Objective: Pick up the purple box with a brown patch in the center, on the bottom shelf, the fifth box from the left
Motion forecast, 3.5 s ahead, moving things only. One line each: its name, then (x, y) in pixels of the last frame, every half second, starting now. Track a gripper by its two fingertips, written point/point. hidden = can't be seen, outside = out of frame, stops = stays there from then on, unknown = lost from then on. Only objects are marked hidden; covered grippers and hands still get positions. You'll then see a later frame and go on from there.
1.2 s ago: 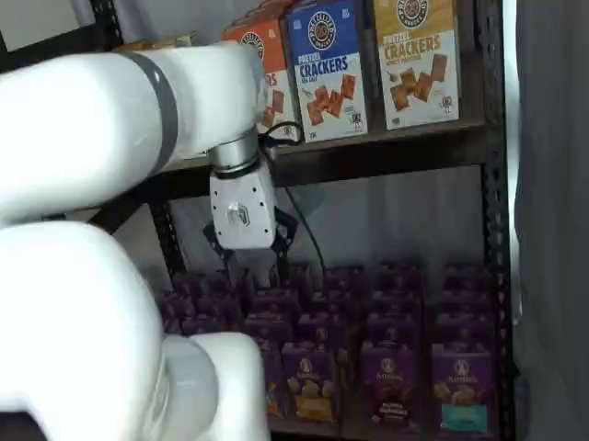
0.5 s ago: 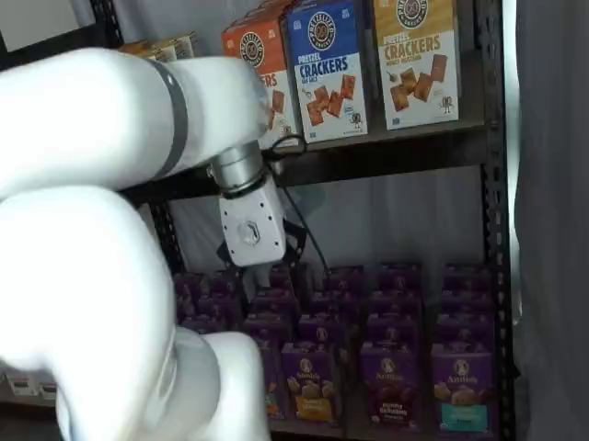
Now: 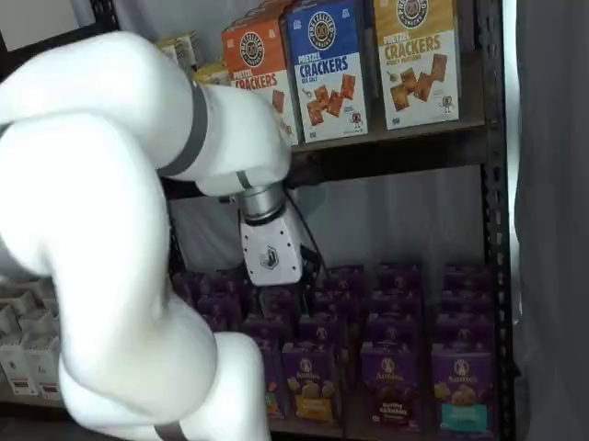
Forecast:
gripper: (269, 309)/(310, 306) (291, 320)/(332, 315) (304, 336)/(343, 332) (315, 340)/(353, 337) (326, 344)/(363, 342) (338, 347)/(373, 345) (347, 346)/(382, 344) (359, 341)/(393, 339)

